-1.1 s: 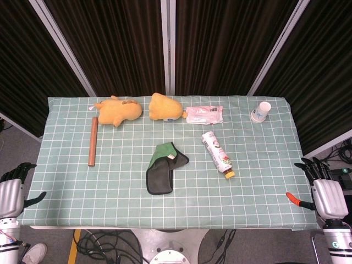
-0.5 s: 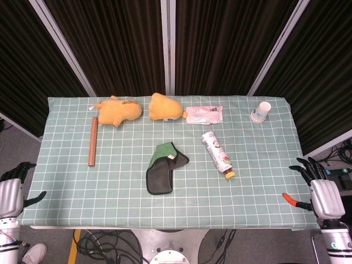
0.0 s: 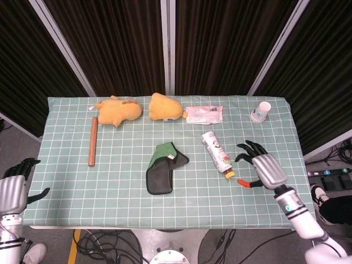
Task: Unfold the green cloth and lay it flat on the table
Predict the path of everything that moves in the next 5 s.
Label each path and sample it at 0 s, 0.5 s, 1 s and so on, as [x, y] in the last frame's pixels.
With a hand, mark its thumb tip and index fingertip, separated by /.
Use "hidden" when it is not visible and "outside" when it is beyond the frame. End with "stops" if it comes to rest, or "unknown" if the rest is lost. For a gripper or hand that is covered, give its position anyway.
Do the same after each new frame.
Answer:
green and grey cloth: [164, 167] [164, 167] [164, 167] [164, 165] [160, 159] [152, 146] [145, 142] [144, 143] [147, 141] [150, 135] [149, 125]
left robot hand: [49, 189]/[40, 161] [51, 188]/[42, 161] [58, 189]/[50, 161] [70, 183]/[64, 157] [91, 173]/[86, 150] [119, 160]/[114, 140] [133, 158]/[128, 141] [131, 159]/[127, 151] [123, 157]/[120, 154] [115, 147]/[112, 144] [109, 128]/[106, 125]
right robot hand: [238, 180]/[235, 161] [187, 162]/[179, 145] [171, 158]/[166, 147] [167, 150]/[164, 144] [161, 138]/[158, 133] [153, 124]/[150, 119] [146, 122]/[143, 116] [145, 125]/[142, 119] [152, 126]/[149, 121] [159, 122]/[156, 118] [162, 115]/[159, 109]

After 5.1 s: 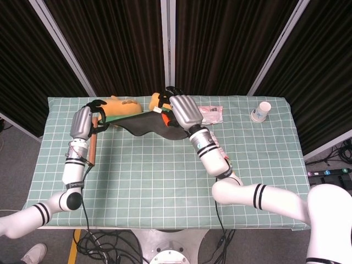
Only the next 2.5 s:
green and grey cloth: [149, 123] [143, 145] [147, 161] [150, 173] [150, 175] [150, 175]
left robot hand: [108, 124]/[105, 121] [111, 157]/[108, 153] [118, 179]/[115, 174] [127, 194]/[129, 178] [115, 183]/[116, 161] [70, 180]/[65, 158]
right robot hand: [162, 113]/[159, 107] [161, 147]/[158, 141] [162, 171]/[158, 167] [164, 197]/[154, 173] [189, 183]/[179, 157] [247, 173]/[247, 144]

